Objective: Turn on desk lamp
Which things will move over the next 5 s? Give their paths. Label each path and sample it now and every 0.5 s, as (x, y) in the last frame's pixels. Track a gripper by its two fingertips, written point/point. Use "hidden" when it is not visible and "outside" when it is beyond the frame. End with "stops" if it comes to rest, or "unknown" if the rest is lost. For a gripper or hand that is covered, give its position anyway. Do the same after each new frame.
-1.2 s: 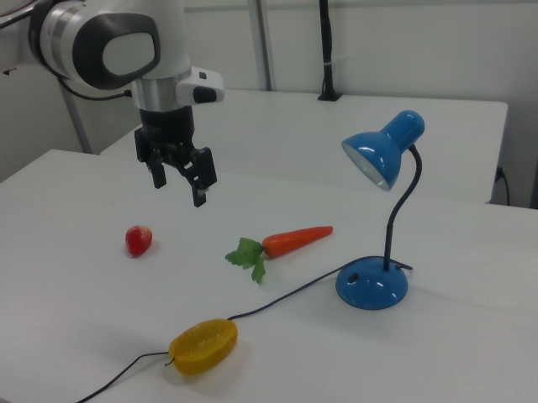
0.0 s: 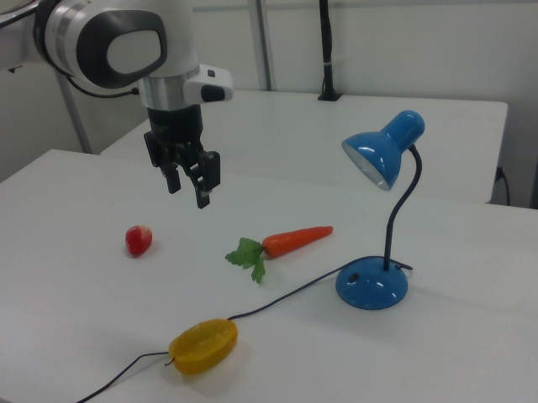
gripper: (207, 205)/(181, 193) (197, 202)/(195, 201) (232, 214)/(232, 214) (300, 254)/(299, 254) (349, 277)/(349, 277) (366, 274)/(366, 273) (361, 271)/(361, 271) (361, 270)/(361, 270) (361, 270)/(361, 270) (362, 271)/(362, 270) (366, 270)/(366, 270)

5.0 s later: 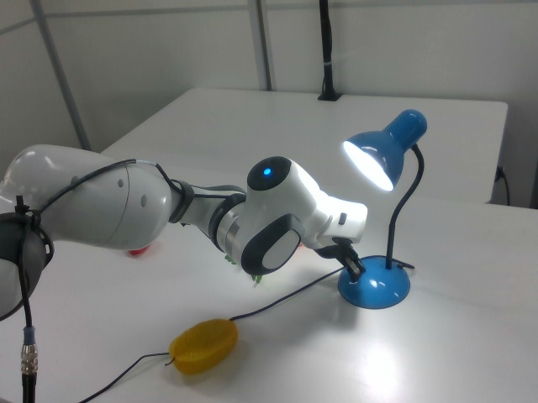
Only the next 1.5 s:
gripper: (366, 270)/(366, 270) (355, 261)/(355, 261) (263, 237)/(262, 237) (188, 220)/(180, 216)

